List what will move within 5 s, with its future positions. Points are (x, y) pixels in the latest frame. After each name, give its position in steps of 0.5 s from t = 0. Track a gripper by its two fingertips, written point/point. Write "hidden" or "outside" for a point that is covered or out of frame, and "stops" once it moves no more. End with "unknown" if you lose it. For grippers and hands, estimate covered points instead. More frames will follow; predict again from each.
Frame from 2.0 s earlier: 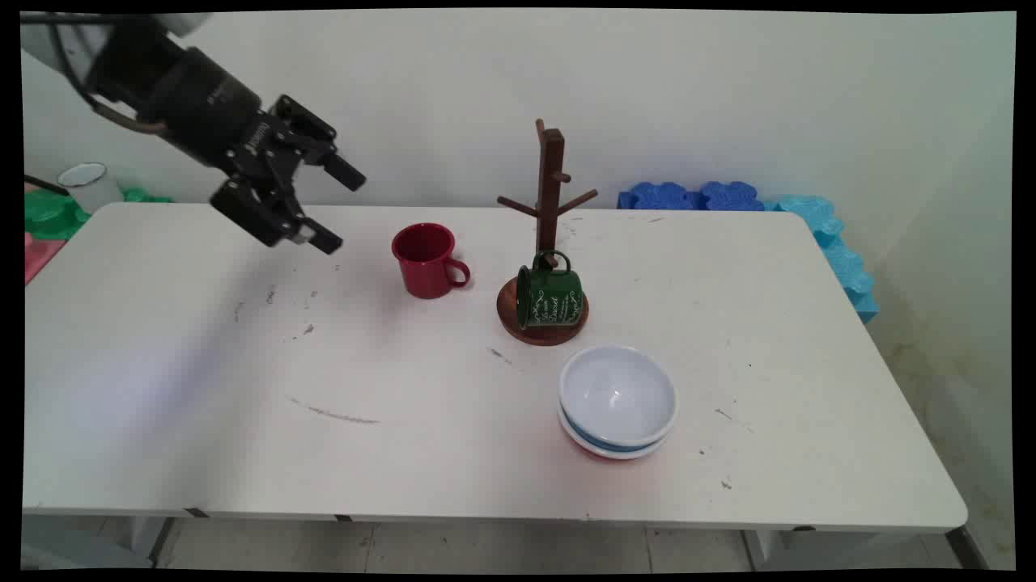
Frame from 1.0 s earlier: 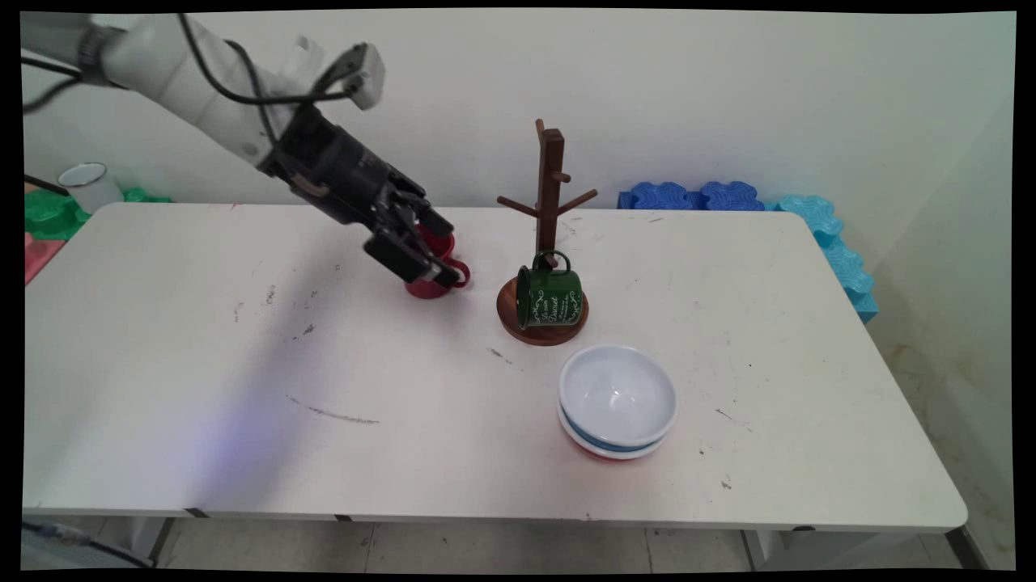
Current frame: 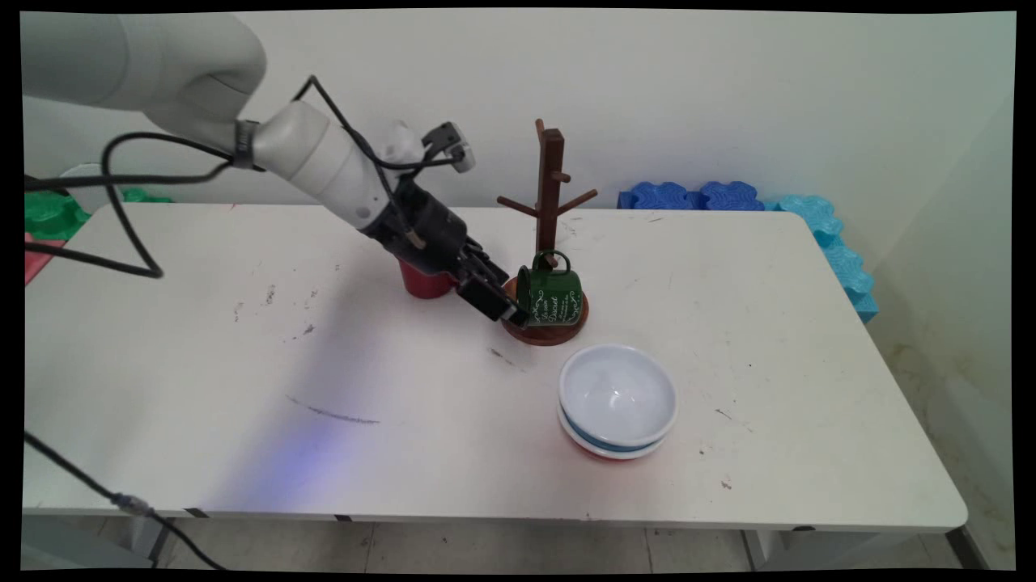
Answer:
green mug with white lettering: (549, 294) (550, 294) (550, 294) (555, 295) (560, 295) (564, 296) (567, 297) (573, 297) (580, 298) (582, 297) (571, 293)
black robot gripper: (524, 320)/(512, 283) (545, 325)/(531, 290) (565, 330)/(550, 297) (563, 324)/(553, 302) (561, 319)/(555, 306) (561, 315)/(558, 308) (564, 314)/(560, 307) (570, 314)/(565, 307) (576, 315)/(571, 308) (575, 314)/(571, 308) (563, 311)/(560, 305)

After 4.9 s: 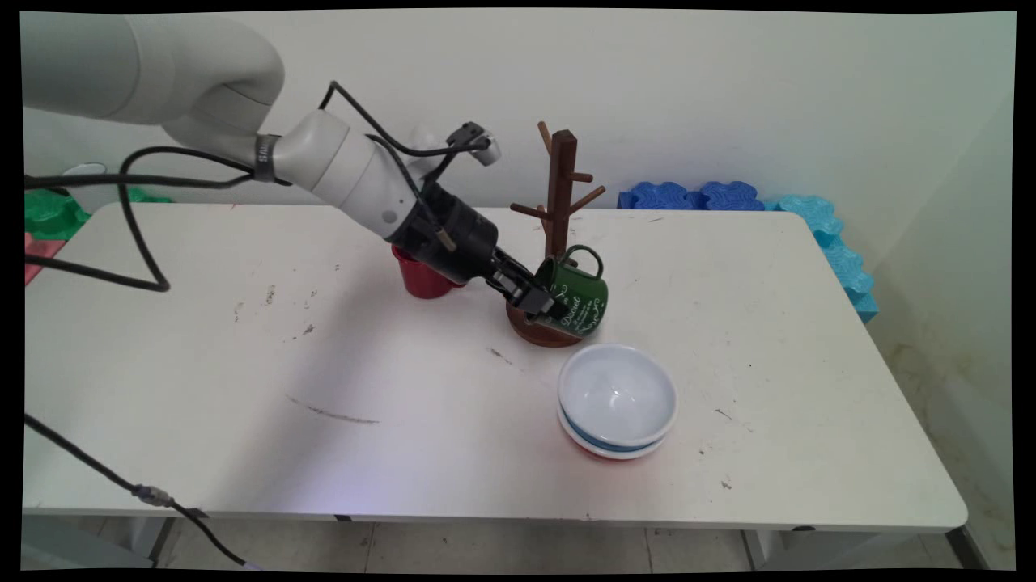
green mug with white lettering: (575, 294) (550, 287) (513, 275) (474, 267) (444, 268) (423, 277) (405, 285) (393, 292) (383, 296) stops
black robot gripper: (567, 312)/(563, 306) (540, 306)/(538, 300) (500, 296)/(499, 289) (456, 288)/(457, 281) (425, 289)/(426, 282) (404, 298)/(406, 292) (385, 306)/(389, 300) (374, 311)/(377, 305) (366, 314)/(369, 307) stops

